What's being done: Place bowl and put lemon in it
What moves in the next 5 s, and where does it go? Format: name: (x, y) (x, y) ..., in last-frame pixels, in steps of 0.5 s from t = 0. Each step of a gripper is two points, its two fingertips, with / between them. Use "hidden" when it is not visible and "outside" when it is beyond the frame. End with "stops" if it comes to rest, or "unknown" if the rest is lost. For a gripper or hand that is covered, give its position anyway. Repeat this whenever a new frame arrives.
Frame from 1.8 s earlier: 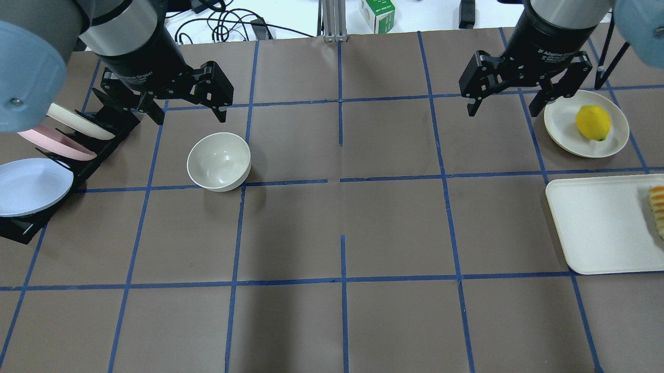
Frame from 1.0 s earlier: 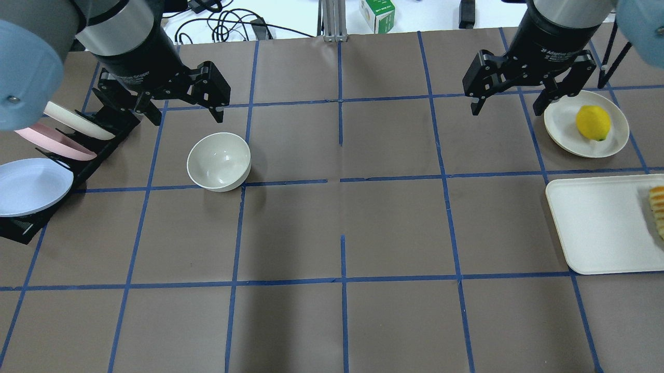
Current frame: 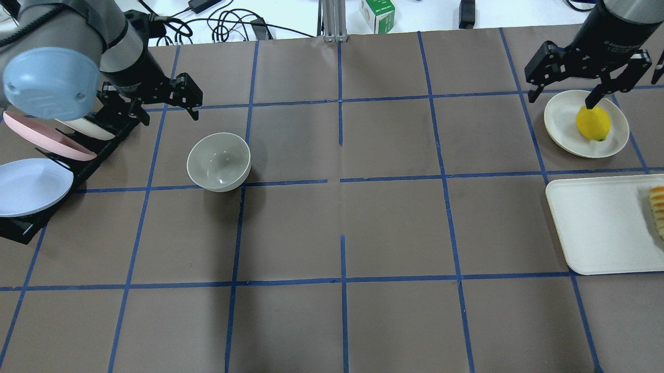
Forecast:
white bowl: (219, 162) (219, 162) (219, 162) (219, 162) (216, 160) (218, 157) (240, 155) (283, 156) (325, 157) (341, 163) (339, 169)
yellow lemon: (593, 122) (593, 122) (593, 122) (593, 122) (593, 122) (593, 122) (596, 119) (601, 113) (607, 106) (579, 96) (534, 92)
robot's left gripper: (151, 122)/(195, 117) (165, 139)/(203, 136) (170, 156)/(204, 153) (180, 165)/(201, 164) (191, 165)/(191, 165) (191, 162)/(191, 162) (194, 157)/(194, 157) (219, 154)/(219, 154) (290, 160)/(290, 160) (316, 170)/(316, 170) (308, 174)/(308, 174)
robot's right gripper: (531, 100)/(585, 105) (568, 97)/(618, 100) (582, 99)/(628, 98) (595, 107)/(636, 102) (592, 115)/(630, 108) (583, 124)/(619, 117) (579, 129)/(614, 122) (586, 128)/(610, 123) (596, 114)/(623, 112) (566, 98)/(596, 99) (513, 97)/(546, 97)

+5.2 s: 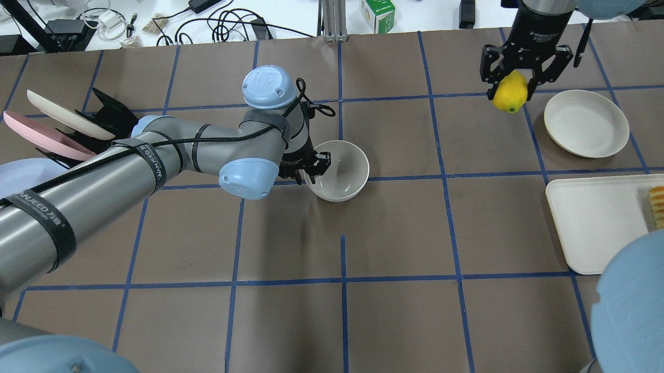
yellow lemon: (510, 92) (454, 94) (423, 98) (357, 124) (335, 144) (334, 162) (336, 173) (337, 176) stops
robot's left gripper: (304, 180)/(309, 179) (259, 161)/(295, 156) (198, 137)/(243, 133) (165, 129)/(218, 126) (157, 125)/(212, 122) (157, 127)/(211, 121) (156, 128)/(211, 122) (155, 126)/(210, 121) stops
robot's right gripper: (491, 98)/(524, 99) (440, 96)/(472, 97) (373, 110)/(403, 113) (326, 134)/(354, 136) (322, 158)/(349, 159) (323, 168)/(349, 169) (325, 177)/(351, 177) (324, 179)/(351, 178) (322, 179)/(354, 178) (324, 160)/(362, 161) (388, 113)/(433, 120)

